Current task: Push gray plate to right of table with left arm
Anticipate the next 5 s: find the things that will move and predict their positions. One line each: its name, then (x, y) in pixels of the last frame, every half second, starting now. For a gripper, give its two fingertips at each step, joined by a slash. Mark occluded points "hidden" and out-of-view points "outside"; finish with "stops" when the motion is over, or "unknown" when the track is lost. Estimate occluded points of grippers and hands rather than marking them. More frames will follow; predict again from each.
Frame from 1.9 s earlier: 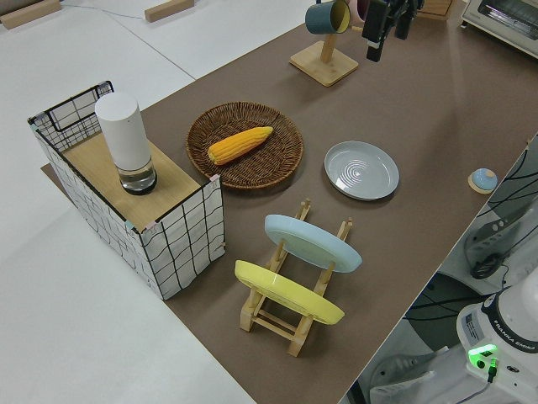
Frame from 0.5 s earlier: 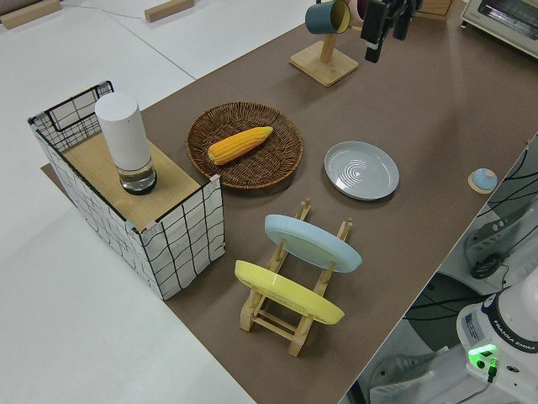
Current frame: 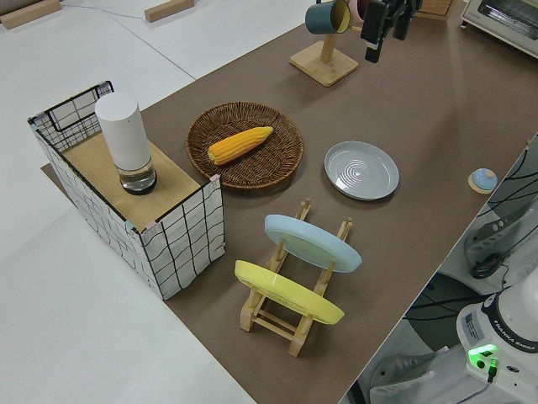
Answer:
black robot gripper: (372, 60)/(399, 38) (371, 61)/(398, 39) (368, 66)/(395, 43) (365, 74)/(391, 50) (362, 88)/(387, 64) (358, 102)/(383, 78) (354, 122)/(378, 97) (347, 145)/(371, 121) (340, 169)/(363, 145) (333, 190)/(356, 166) (332, 197)/(353, 175)

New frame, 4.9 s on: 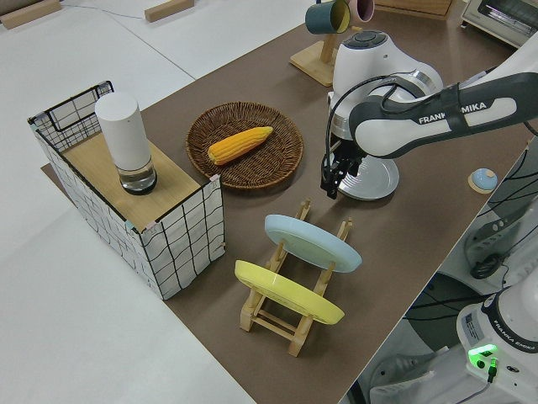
gray plate: (361, 170) (361, 170) (362, 170) (362, 172) (364, 171) (372, 162) (385, 146) (398, 134) (412, 124) (424, 115) (435, 105)
black robot gripper: (332, 197)/(353, 174) (333, 200)/(352, 180) (334, 202)/(350, 185) (340, 197)/(347, 189) (345, 193)/(347, 190) (354, 184)/(357, 181) (371, 168)/(373, 164) (387, 156)/(390, 151) (403, 145)/(406, 141) (417, 136)/(420, 131) (431, 126)/(433, 122)

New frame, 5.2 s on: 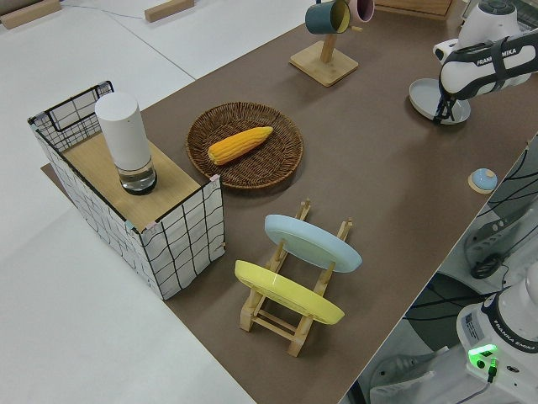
gray plate: (440, 101) (445, 97) (449, 94) (451, 93) stops
black robot gripper: (436, 122)/(439, 118) (442, 118)/(445, 114) (445, 116)/(449, 110) (442, 117)/(451, 106) (440, 119)/(453, 102) (428, 115)/(443, 96) (404, 111)/(421, 91) (370, 114)/(392, 91) (350, 107)/(375, 83) (349, 88)/(375, 64) (348, 68)/(375, 45)

